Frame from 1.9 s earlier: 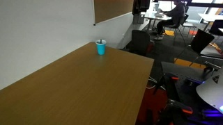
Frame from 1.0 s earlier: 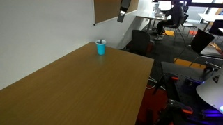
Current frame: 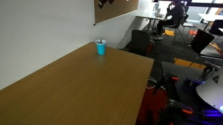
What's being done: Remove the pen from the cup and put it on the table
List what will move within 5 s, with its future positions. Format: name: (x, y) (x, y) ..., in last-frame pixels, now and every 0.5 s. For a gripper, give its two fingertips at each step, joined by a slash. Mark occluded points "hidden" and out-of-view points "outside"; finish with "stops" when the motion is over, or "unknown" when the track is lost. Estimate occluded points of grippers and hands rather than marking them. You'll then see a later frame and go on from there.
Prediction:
gripper: (109, 3)/(100, 7) outside (108, 9)/(95, 13) (107, 20)/(93, 21) (106, 21)/(92, 22) (105, 29)/(93, 27) (103, 30)/(92, 27) (104, 29)/(93, 26) (106, 33)/(95, 31) (106, 34)/(96, 34) (107, 35)/(97, 34)

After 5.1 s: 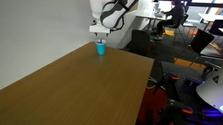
gripper: (107, 35)/(97, 35) (104, 37)/(98, 36) (103, 38)/(97, 37) (102, 38)/(98, 38) (102, 39)/(98, 39) (103, 41)/(99, 41) (103, 42)/(99, 42) (103, 42)/(99, 42) (103, 42)/(100, 42) (101, 42)/(100, 42) (100, 41)/(99, 41)

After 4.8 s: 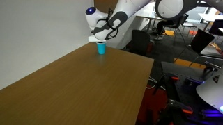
dark gray pen: (101, 45) (101, 44) (101, 40) (102, 34) (100, 33) (98, 36) (98, 43) (100, 50) (101, 58) (101, 64) (101, 70)
gripper: (101, 42)/(100, 42) (100, 40)/(99, 40) (101, 35)/(100, 35) (103, 27)/(102, 26) (102, 22)/(101, 22) (100, 28)/(99, 27) (97, 33)/(95, 33) (97, 43)/(95, 43) (99, 50)/(98, 50) (97, 58)/(95, 58) (96, 66)/(94, 67)

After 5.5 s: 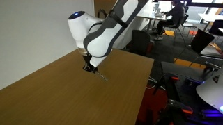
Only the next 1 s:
gripper: (96, 70)/(94, 72) (97, 69)/(91, 76) (98, 67)/(89, 76)

